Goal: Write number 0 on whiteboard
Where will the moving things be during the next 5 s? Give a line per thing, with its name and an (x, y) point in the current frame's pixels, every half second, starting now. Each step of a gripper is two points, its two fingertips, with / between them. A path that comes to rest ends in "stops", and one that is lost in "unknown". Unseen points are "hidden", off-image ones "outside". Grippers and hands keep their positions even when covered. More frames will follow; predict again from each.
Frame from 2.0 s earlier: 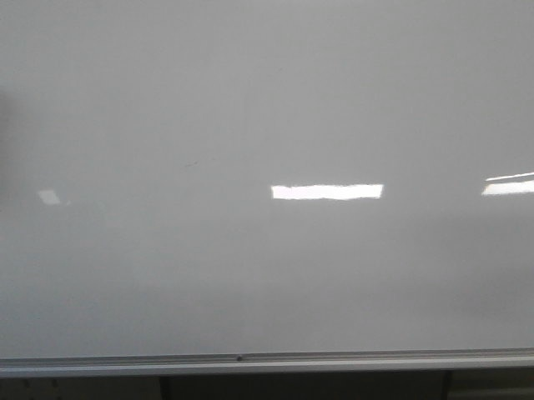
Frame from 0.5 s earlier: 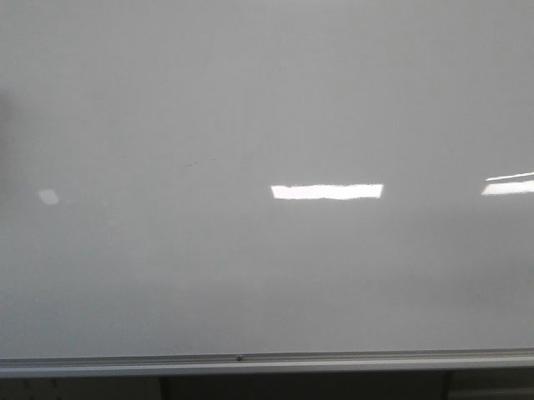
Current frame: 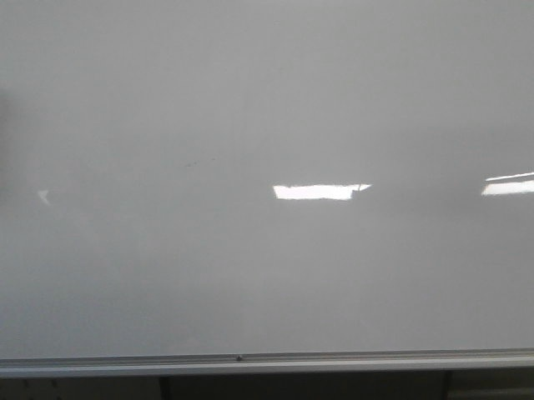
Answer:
black and white whiteboard marker: hidden hidden hidden hidden hidden hidden hidden (96, 152) (217, 150) (235, 135) (236, 134)
robot's left gripper: outside outside outside outside outside/(0, 164) outside/(6, 174) outside (91, 200)/(101, 202) (186, 235)/(188, 235) (206, 220)/(207, 220) (212, 216)/(213, 215)
robot's right gripper: outside outside outside outside outside outside outside outside outside outside/(357, 65) (271, 23)/(295, 83)

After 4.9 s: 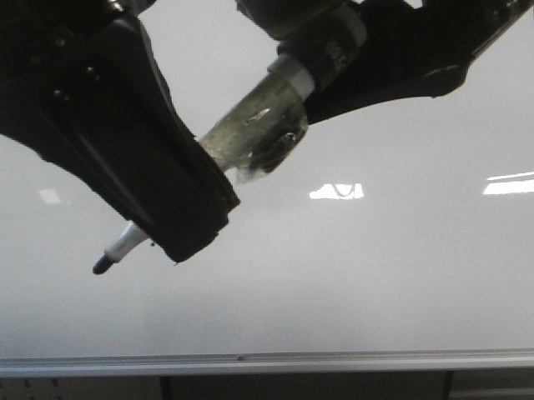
black and white whiteboard marker: (235, 135) (237, 132) (300, 152) (498, 63) (484, 18) (456, 0) (445, 2) (442, 10) (439, 35) (440, 60) (454, 66)
robot's left gripper: (209, 219)/(210, 218) (216, 211)/(217, 208) (230, 202)/(248, 173) (231, 200)/(246, 177) (237, 191)/(237, 190) stops
robot's right gripper: (267, 10)/(298, 90) (280, 44)/(292, 75) (293, 67)/(307, 92) (521, 17)/outside outside outside outside outside outside (443, 20)/(458, 21) (452, 30)/(467, 30)

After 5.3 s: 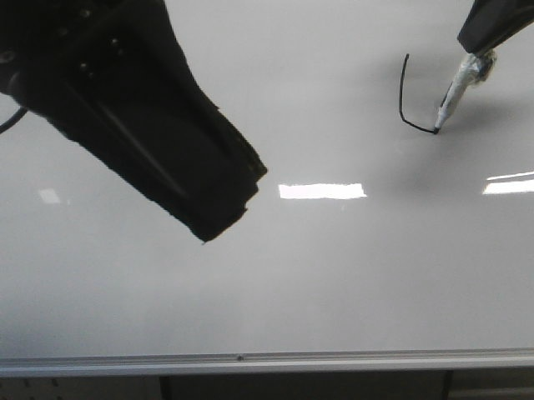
black and white whiteboard marker: (471, 69) (476, 49) (481, 28) (481, 9) (464, 0) (459, 0) (433, 0) (396, 0) (383, 0) (308, 0) (292, 0)
robot's left gripper: (237, 190)/(237, 190) (237, 190)/(237, 190) (237, 190)/(237, 190) (238, 190)/(238, 190) (238, 190)/(238, 190) (238, 190)/(238, 190) (238, 190)/(238, 190) (238, 189)/(238, 189) (269, 162)/(292, 117) (311, 91)/(351, 3) (335, 48)/(344, 27)
robot's right gripper: (463, 34)/(479, 33) (478, 20)/(495, 19) outside outside outside outside outside outside outside outside outside

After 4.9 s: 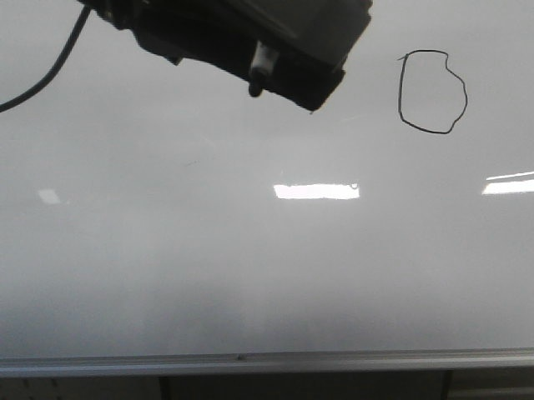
black and white whiteboard marker: (294, 0) (287, 0) (203, 78) (52, 65) (5, 83) (13, 127) (15, 145) (22, 144) stops
robot's left gripper: (334, 49)/(346, 22) (326, 62)/(334, 44) (188, 164)/(194, 164) (27, 130)/(34, 127) (6, 155)/(14, 153) (22, 191)/(30, 189) (22, 196)/(35, 194) outside/(48, 182) outside/(4, 51) outside outside

